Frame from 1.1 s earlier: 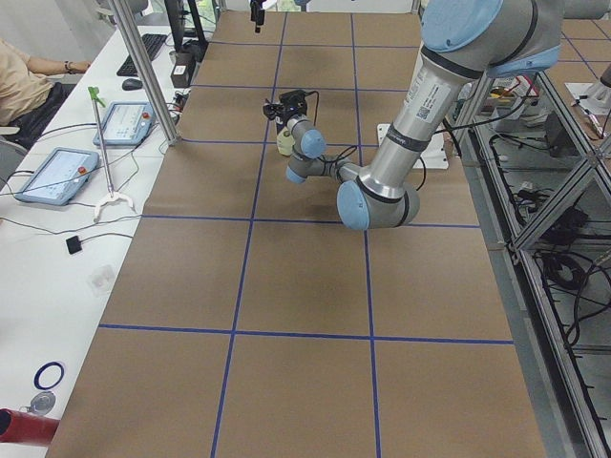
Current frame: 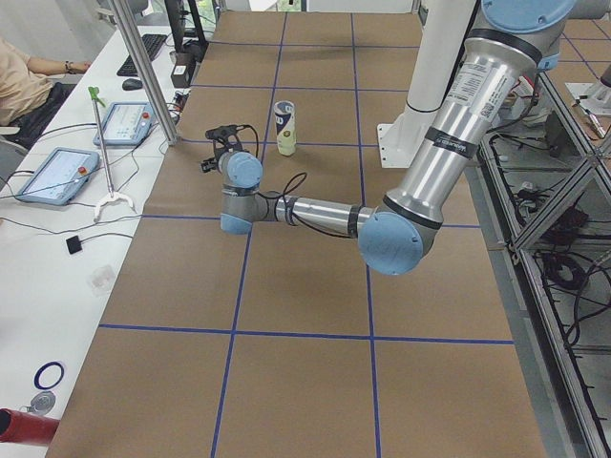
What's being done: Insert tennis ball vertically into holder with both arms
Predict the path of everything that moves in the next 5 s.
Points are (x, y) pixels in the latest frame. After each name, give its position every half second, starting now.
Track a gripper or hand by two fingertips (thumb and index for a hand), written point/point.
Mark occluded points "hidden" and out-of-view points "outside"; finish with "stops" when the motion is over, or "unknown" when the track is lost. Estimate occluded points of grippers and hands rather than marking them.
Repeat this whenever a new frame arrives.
hand on the left: outside outside outside outside outside outside outside outside outside (33, 46)/(41, 49) (76, 69)/(84, 72)
robot's left gripper: (208, 160)/(235, 153) (174, 200)/(203, 186) (156, 230)/(188, 215) (154, 263)/(186, 248) (162, 284)/(192, 265) (187, 303)/(211, 277) (218, 357)/(241, 326) (250, 375)/(262, 338) (265, 344)/(273, 309) (265, 330)/(274, 295) (261, 328)/(272, 294)

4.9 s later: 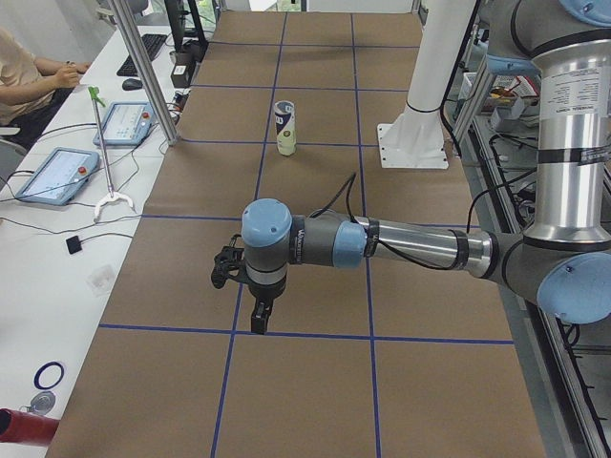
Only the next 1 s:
hand on the left: (76, 68)/(84, 71) (75, 82)/(82, 87) (74, 96)/(81, 103)

